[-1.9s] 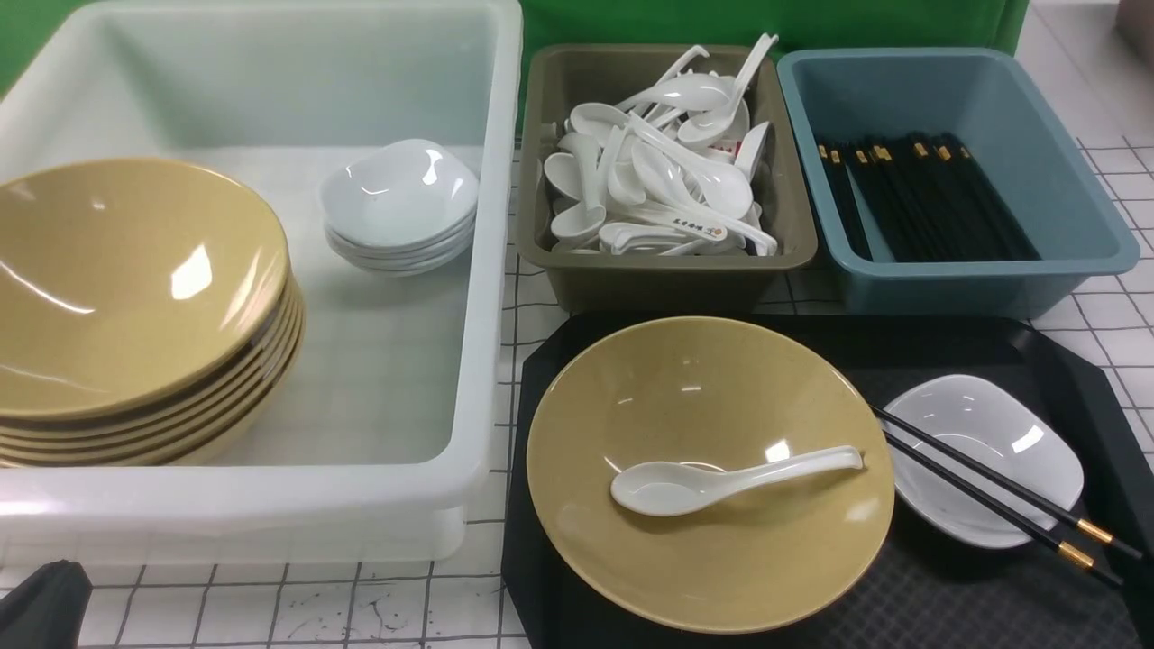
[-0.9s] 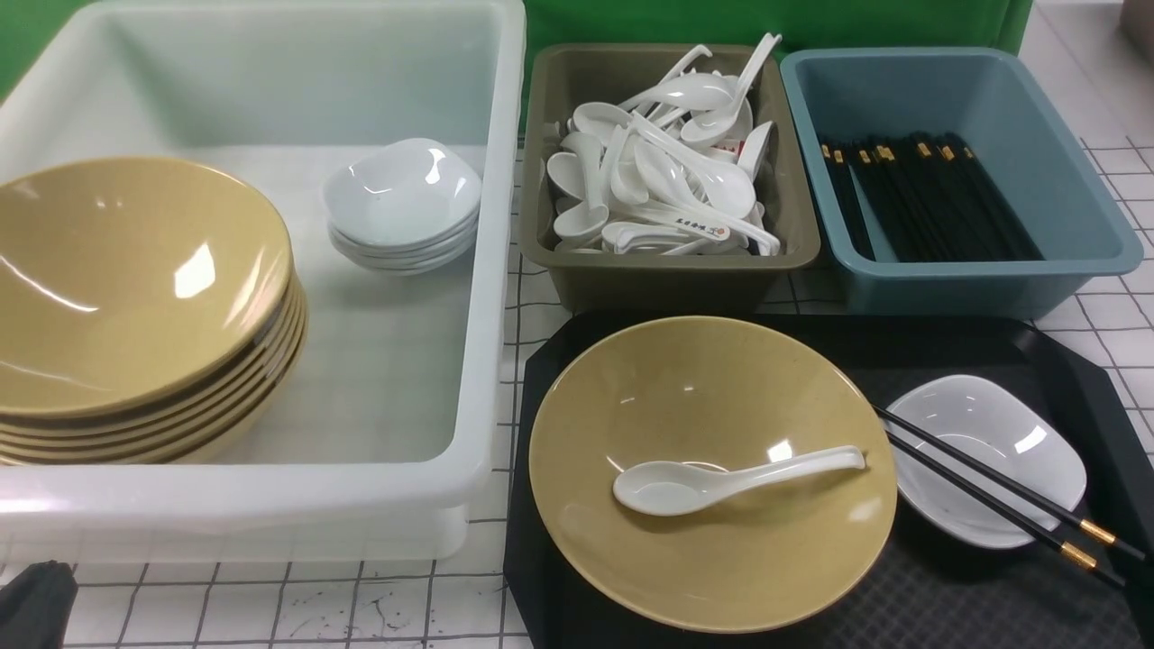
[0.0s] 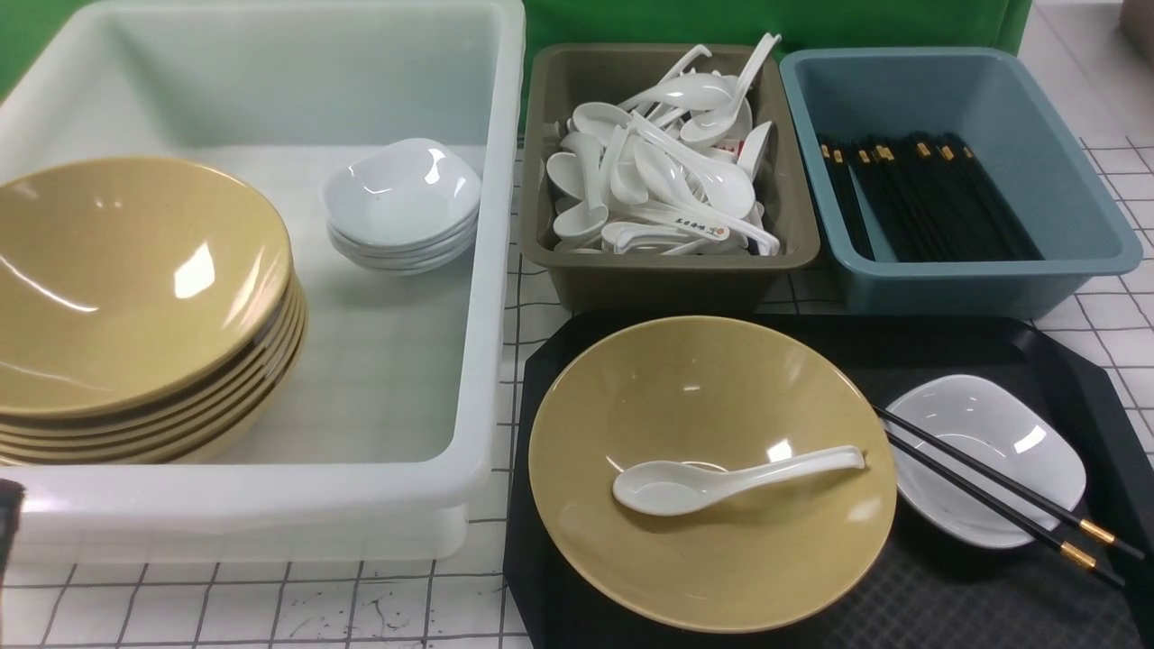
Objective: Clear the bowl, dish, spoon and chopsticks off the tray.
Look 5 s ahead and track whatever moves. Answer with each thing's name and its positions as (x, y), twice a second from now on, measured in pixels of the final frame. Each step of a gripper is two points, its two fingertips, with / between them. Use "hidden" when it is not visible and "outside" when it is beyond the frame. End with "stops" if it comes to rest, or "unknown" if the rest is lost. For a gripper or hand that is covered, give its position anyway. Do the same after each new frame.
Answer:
black chopsticks: (1006, 494) (1006, 494) (1006, 494) (1006, 494) (1006, 494) (1012, 489) (1023, 446) (1022, 231) (964, 121) (928, 185) (929, 202)
robot's left gripper: (9, 500)/(9, 500) outside outside (361, 306)/(361, 306) (582, 385)/(582, 385) (580, 397)/(580, 397) (603, 393)/(603, 393) (759, 114)/(759, 114) (777, 52)/(777, 52) (665, 31)/(665, 31) (415, 342)/(415, 342)
robot's right gripper: outside outside outside (1130, 497)/(1148, 484) (1007, 545)/(1054, 491) (986, 544)/(1014, 511) (1030, 560)/(1044, 545) (1022, 242)/(1046, 235) (931, 120)/(951, 120) (919, 185)/(976, 173) (772, 326)/(807, 270)

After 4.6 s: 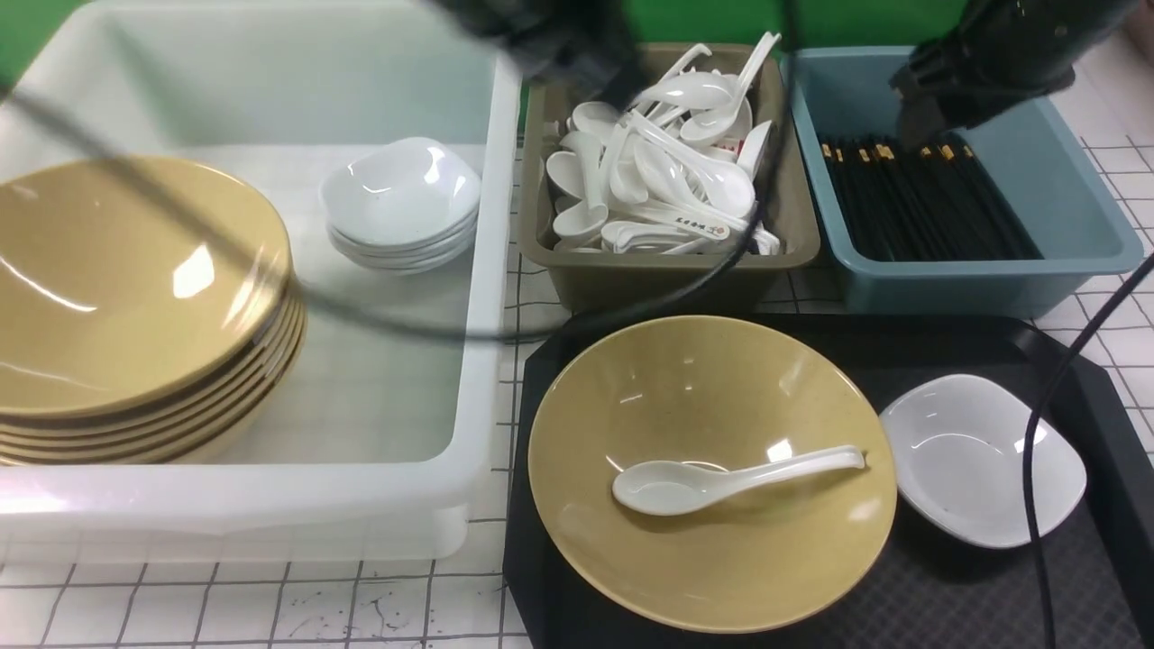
white soup spoon: (728, 481) (728, 481) (728, 485) (720, 302) (712, 119) (655, 139) (646, 148) hidden hidden hidden (646, 148)
large tan bowl: (712, 474) (712, 474) (712, 474) (712, 474) (712, 474) (712, 474) (712, 474) (712, 474) (713, 402) (487, 239) (156, 170)
robot's left gripper: (606, 64)/(606, 64) (392, 403)/(392, 403) (435, 457)/(435, 457) (450, 358)/(450, 358) (363, 101)/(363, 101) (449, 168)/(449, 168) (614, 210)/(629, 222) (621, 326)/(669, 365) (661, 359)/(665, 362) (411, 54)/(413, 54) outside
robot's right gripper: (905, 184)/(962, 166) (762, 419)/(784, 354) (820, 568)/(810, 503) (780, 484)/(778, 463) (697, 109)/(712, 94) (684, 184)/(731, 157) (821, 156)/(845, 138) (961, 376)/(964, 372) (951, 365)/(954, 361) (644, 176)/(647, 169) (610, 183)/(613, 174)

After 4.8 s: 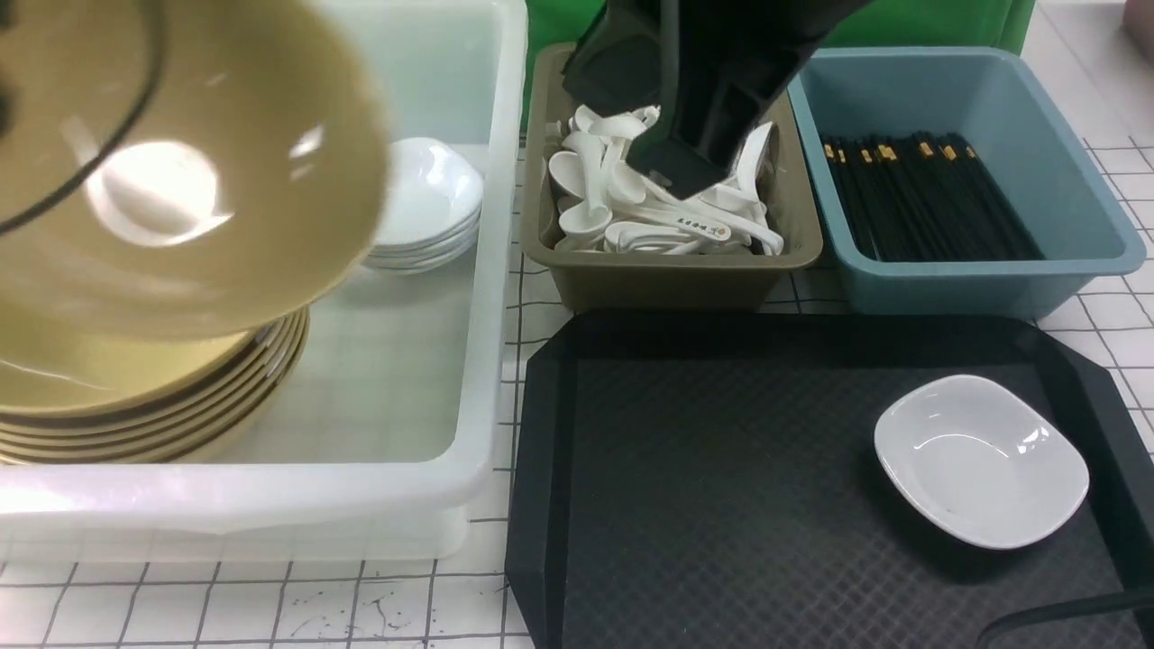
large tan bowl: (166, 151) (142, 197) (119, 243) (105, 270) stops
small white dish: (981, 462) (981, 462) (981, 462) (981, 462) (981, 462) (912, 370) (741, 142) (518, 30) (353, 102) (374, 162) (384, 179)
robot's left gripper: outside outside outside (542, 224)/(618, 246) (842, 384)/(911, 423) (893, 439)/(923, 455) (801, 161)/(803, 162) outside (276, 55)/(278, 55) (327, 145)/(345, 146) (293, 84)/(359, 92)
robot's right gripper: (619, 168)/(622, 159) (602, 191)/(605, 181) (652, 195)/(656, 185) (965, 330)/(971, 325) outside outside (1143, 379)/(1150, 374) (711, 306)/(715, 298) (598, 253)/(603, 245) (601, 276)/(606, 267) (652, 322)/(658, 311)

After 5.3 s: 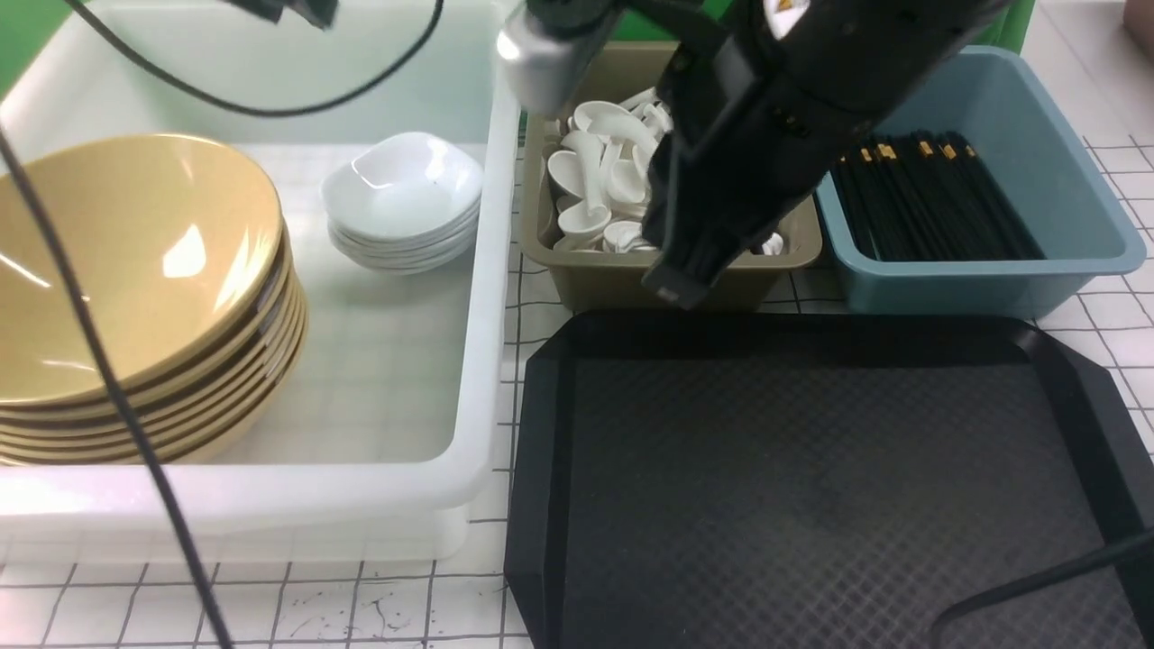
robot's left gripper: (285, 11)/(322, 15) (193, 56)/(193, 56) (67, 357)/(67, 357) outside outside outside outside outside outside outside (58, 589)/(58, 589)
robot's right gripper: (692, 297)/(699, 284) (919, 350)/(929, 334) (1131, 390)/(1145, 370) outside outside outside outside outside stops

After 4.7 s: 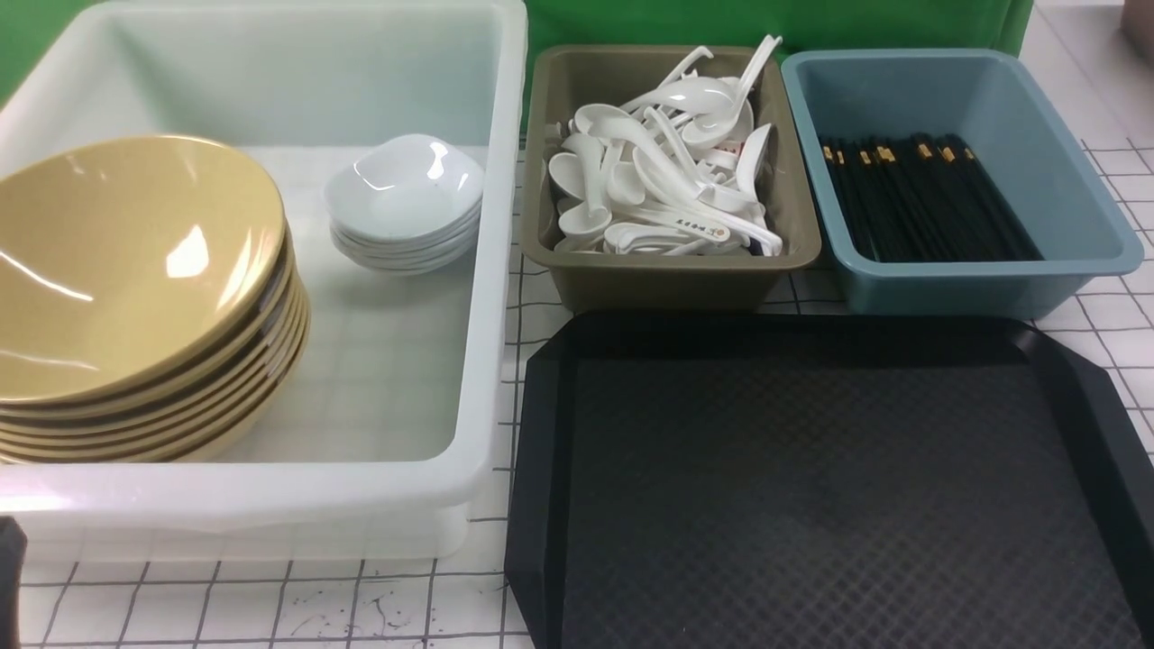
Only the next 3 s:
robot's left gripper: (6, 541)/(6, 541) (59, 589)/(59, 589) stops

